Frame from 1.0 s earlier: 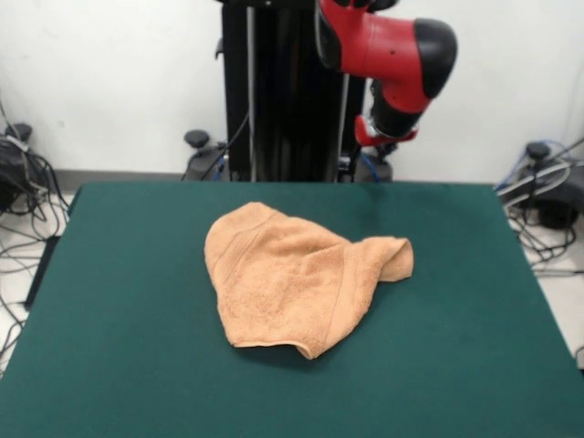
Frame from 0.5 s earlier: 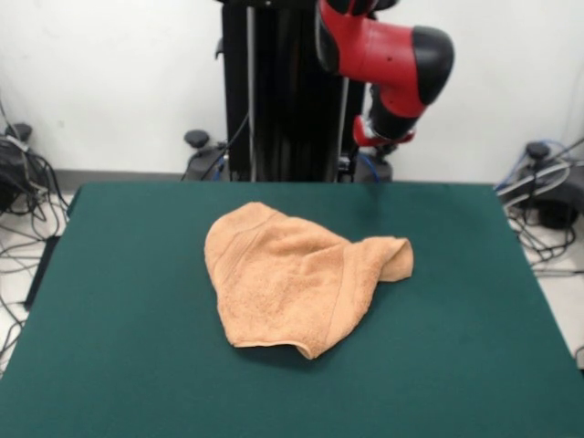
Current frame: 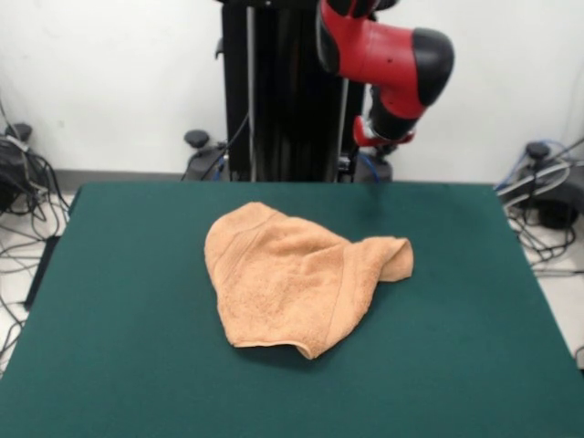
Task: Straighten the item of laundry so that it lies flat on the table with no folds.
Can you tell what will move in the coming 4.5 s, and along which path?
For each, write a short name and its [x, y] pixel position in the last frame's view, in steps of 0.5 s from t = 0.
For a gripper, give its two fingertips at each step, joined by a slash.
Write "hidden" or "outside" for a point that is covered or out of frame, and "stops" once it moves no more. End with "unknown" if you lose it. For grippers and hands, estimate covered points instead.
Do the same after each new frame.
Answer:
gripper: [379, 154]/[360, 157] [385, 155]/[365, 158] [381, 159]/[362, 161] [382, 161]/[362, 162] [379, 175]/[357, 176] [378, 202]/[355, 203] [390, 245]/[365, 247] [390, 259]/[366, 261] [391, 255]/[366, 258] [401, 235]/[375, 238]

